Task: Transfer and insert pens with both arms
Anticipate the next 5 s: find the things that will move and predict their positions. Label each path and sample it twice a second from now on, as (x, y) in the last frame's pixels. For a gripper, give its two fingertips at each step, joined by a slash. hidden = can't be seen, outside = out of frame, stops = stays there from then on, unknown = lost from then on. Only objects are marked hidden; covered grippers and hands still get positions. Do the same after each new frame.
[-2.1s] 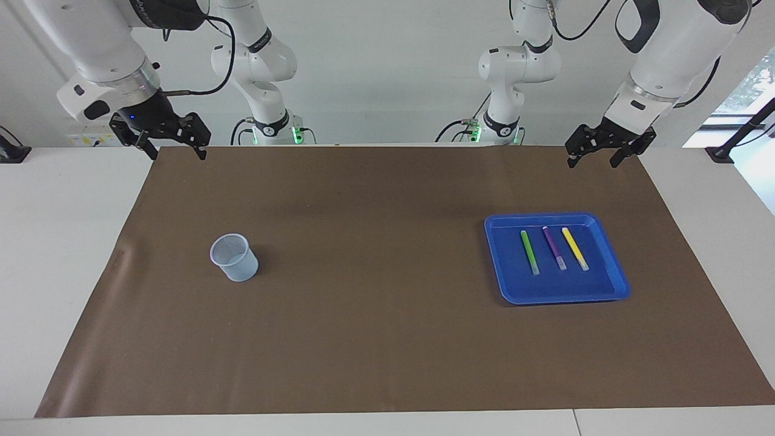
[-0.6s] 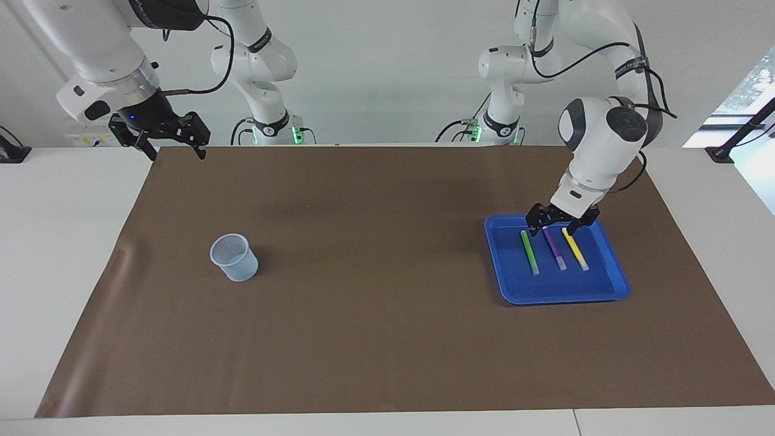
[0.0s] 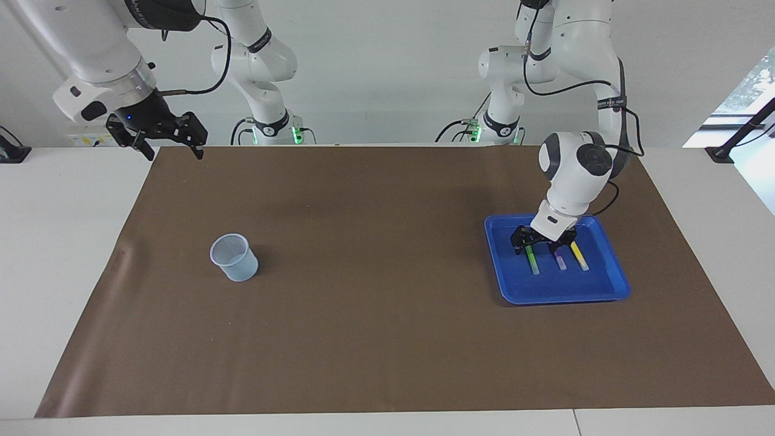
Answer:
green pen: (529, 252) (529, 252) (531, 253) (525, 243) (477, 230) (418, 216) (366, 201) (355, 196) (351, 195) (352, 196) (345, 197)
robot's left gripper: (518, 253)/(550, 252) (523, 257)/(537, 256) (528, 257)/(533, 257) (527, 248)/(532, 247) (480, 235)/(483, 231) (415, 222)/(417, 219) (369, 205)/(370, 201) (358, 201)/(359, 197) stops
robot's right gripper: (153, 157)/(199, 155) (160, 158)/(204, 155) (170, 159)/(209, 154) (188, 157)/(224, 149) (230, 162)/(254, 149) (273, 165)/(288, 155) (311, 185)/(323, 178) (321, 184)/(333, 178) (330, 184)/(336, 181) stops

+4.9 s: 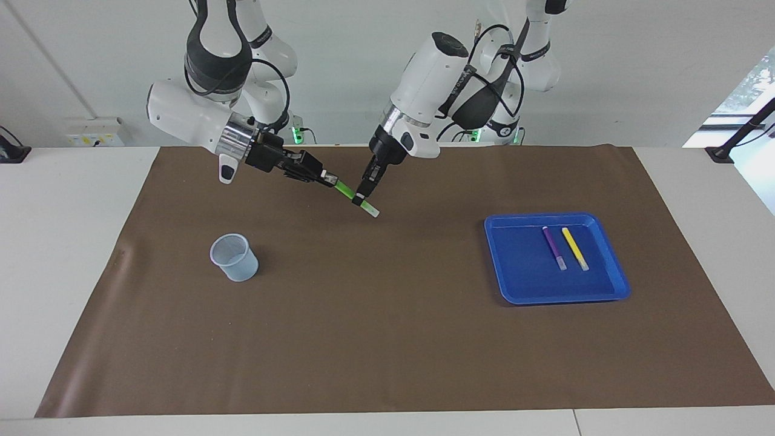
green pen: (352, 196) (317, 202) (247, 226) (222, 229) (224, 241) (228, 247) stops
purple pen: (555, 248) (555, 248) (555, 248) (555, 248) (555, 248) (554, 248) (553, 247) (534, 239) (485, 230) (421, 225) (377, 220)
robot's left gripper: (356, 203)/(359, 197) (385, 216)/(402, 199) (466, 235)/(492, 224) (531, 240)/(562, 237) (553, 249)/(584, 247) (544, 253)/(566, 252) (551, 253)/(556, 253) (549, 243)/(554, 242) (485, 235)/(489, 232) (419, 233)/(421, 229) (377, 224)/(378, 220)
robot's right gripper: (334, 183)/(336, 182) (298, 190)/(304, 188) (231, 215)/(239, 212) (210, 218)/(218, 215) (214, 232)/(221, 229) (220, 239)/(227, 235) (203, 242)/(235, 228) (245, 224)/(278, 205) (291, 205)/(312, 195) (320, 209)/(334, 202) (337, 205)/(352, 197)

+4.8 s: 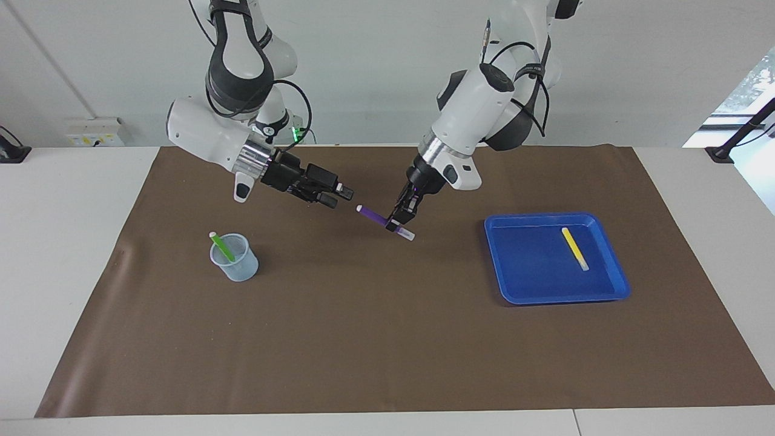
purple pen: (385, 223) (364, 214) (361, 213) (363, 214) (358, 212) (318, 209) (244, 220) (220, 239) (225, 240) (232, 245) (237, 249)
robot's left gripper: (389, 229)/(390, 224) (368, 220)/(369, 216) (365, 219)/(366, 215) (367, 221)/(368, 217) (366, 223)/(369, 215) (374, 228)/(388, 210) (420, 234)/(445, 221) (494, 241)/(525, 237) (537, 247)/(568, 247) (549, 253)/(580, 254) (557, 251)/(587, 251)
robot's right gripper: (336, 204)/(351, 196) (337, 207)/(350, 201) (345, 207)/(354, 203) (349, 207)/(352, 205) (348, 207)/(351, 205) (300, 198)/(305, 195) (220, 218)/(228, 214) (207, 234)/(216, 230) (216, 235)/(224, 232) (206, 235)/(238, 220) (255, 216)/(286, 201)

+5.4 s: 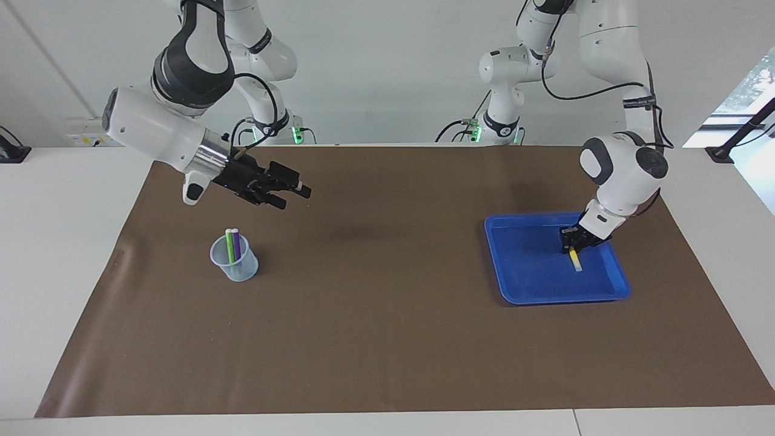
yellow pen: (572, 249) (563, 243) (502, 243) (420, 239) (376, 230) (362, 222) (359, 221) (361, 220) (345, 217) (290, 215) (245, 222)
robot's left gripper: (564, 252)/(575, 252) (562, 247)/(567, 246) (501, 247)/(506, 245) (417, 243)/(420, 240) (375, 234)/(376, 230) (362, 227)/(363, 223) (359, 225)/(361, 221) (359, 226)/(361, 222) (373, 232)/(381, 224) (428, 234)/(454, 223) (499, 230)/(529, 223)
robot's right gripper: (286, 205)/(309, 195) (309, 202)/(325, 194) (328, 199)/(344, 192) (340, 207)/(356, 201) (339, 206)/(353, 199) (342, 208)/(352, 203) (343, 209)/(350, 207) (346, 208)/(349, 207) (343, 205)/(346, 203) (265, 204)/(271, 201) (215, 214)/(222, 210)

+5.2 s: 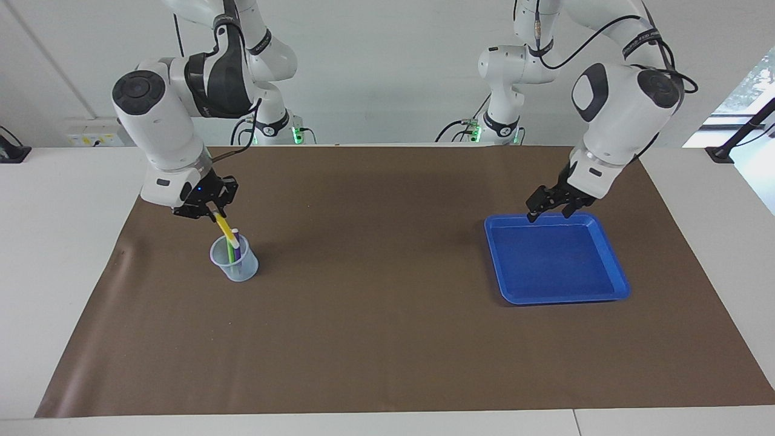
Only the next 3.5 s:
yellow pen: (224, 225) (236, 243) (240, 248) stops
robot's left gripper: (532, 220)/(564, 216) (568, 195)/(604, 193) (583, 177)/(620, 175) stops
robot's right gripper: (214, 219)/(222, 215) (220, 227)/(229, 223) (194, 219)/(233, 202) (166, 162)/(212, 151) (161, 157)/(207, 151) (150, 155)/(197, 150) (147, 159)/(194, 156) (147, 159)/(194, 156)

